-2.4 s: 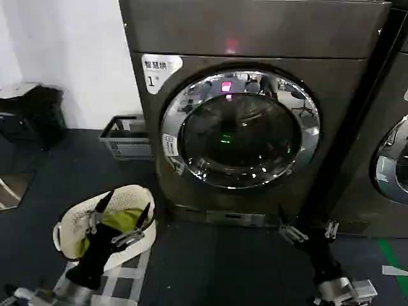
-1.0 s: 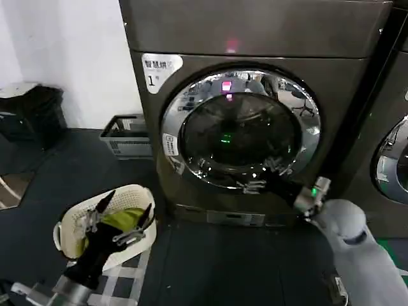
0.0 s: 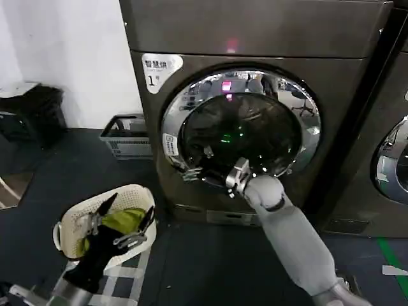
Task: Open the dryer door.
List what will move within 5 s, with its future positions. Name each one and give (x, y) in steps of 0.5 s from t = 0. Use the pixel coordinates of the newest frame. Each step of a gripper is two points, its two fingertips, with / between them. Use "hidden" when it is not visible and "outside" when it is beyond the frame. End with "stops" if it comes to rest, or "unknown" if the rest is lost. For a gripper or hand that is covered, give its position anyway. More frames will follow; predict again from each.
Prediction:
round glass dryer door: (241, 130) (241, 130) (240, 131) (239, 137) (238, 148) (242, 160) (251, 171) (259, 182) (264, 185) (273, 192) (310, 207)
left gripper: (117, 193)/(153, 206) (125, 194)/(159, 214) (131, 197)/(163, 219) (120, 194)/(152, 208) (109, 173)/(138, 185) (112, 156)/(137, 165) (143, 154)/(164, 164) (180, 154)/(198, 170) (209, 173)/(227, 202) (237, 189)/(251, 220) (265, 193)/(280, 226)
right gripper: (171, 165)/(193, 144) (164, 165)/(185, 143) (156, 166)/(178, 143) (158, 186)/(174, 153) (172, 214)/(184, 172) (184, 253)/(194, 203) (202, 284)/(210, 226) (225, 293)/(233, 233) (284, 245)/(299, 203) (370, 205)/(384, 177) outside

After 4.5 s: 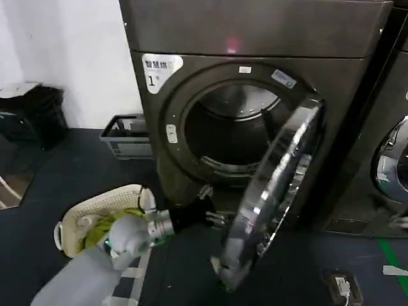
round glass dryer door: (273, 192) (310, 207) (350, 212) (375, 205) (386, 191) (388, 187) stops
left gripper: (237, 189)/(251, 220) (265, 193)/(280, 226) (301, 205)/(322, 244) (349, 205)/(369, 244) (363, 196)/(386, 231) (334, 182)/(354, 214) (337, 178)/(361, 210) (344, 173)/(369, 206) (356, 162)/(384, 197) (327, 157)/(351, 191) (275, 162)/(293, 198)

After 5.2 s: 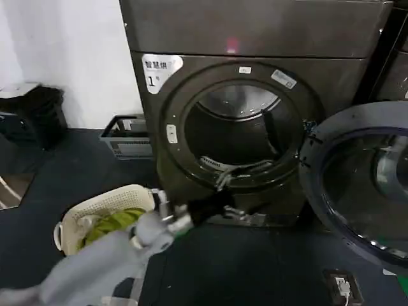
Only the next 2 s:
left gripper: (255, 166)/(271, 203) (209, 191)/(224, 228) (170, 198)/(179, 234) (132, 201)/(135, 234) (94, 203)/(90, 235)

